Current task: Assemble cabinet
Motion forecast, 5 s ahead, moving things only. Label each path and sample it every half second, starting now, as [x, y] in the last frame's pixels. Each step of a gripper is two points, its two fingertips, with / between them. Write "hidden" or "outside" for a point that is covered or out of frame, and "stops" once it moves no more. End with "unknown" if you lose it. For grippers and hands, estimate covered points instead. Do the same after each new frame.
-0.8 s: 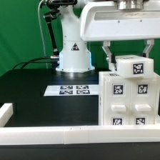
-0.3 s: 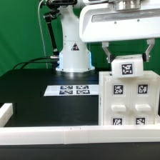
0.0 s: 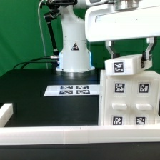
gripper: [119, 61]/[144, 60] [124, 61]/[141, 62] [128, 61]/[133, 64] [131, 61]/[131, 64] [133, 55]/[136, 57] [136, 47]/[142, 46] [129, 49]/[158, 45] [127, 51]/outside [122, 52]/[159, 47] [121, 53]/[152, 46] [126, 55]/[144, 50]

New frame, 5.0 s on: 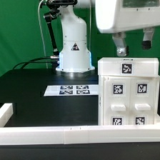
white cabinet top: [128, 67] [128, 67] [128, 67] [128, 67] [129, 67] [131, 67] [133, 65] [130, 65] [131, 66] [133, 65] [134, 65]
gripper: [126, 55]/[144, 50] [132, 61]/[138, 55] [129, 69]/[135, 62] [129, 69]/[134, 64] [125, 69]/[137, 64] [120, 67]/[141, 64] [119, 64]/[146, 64] [118, 64]/[145, 64] [119, 63]/[140, 65] [125, 62]/[138, 65] [129, 62]/[133, 65]

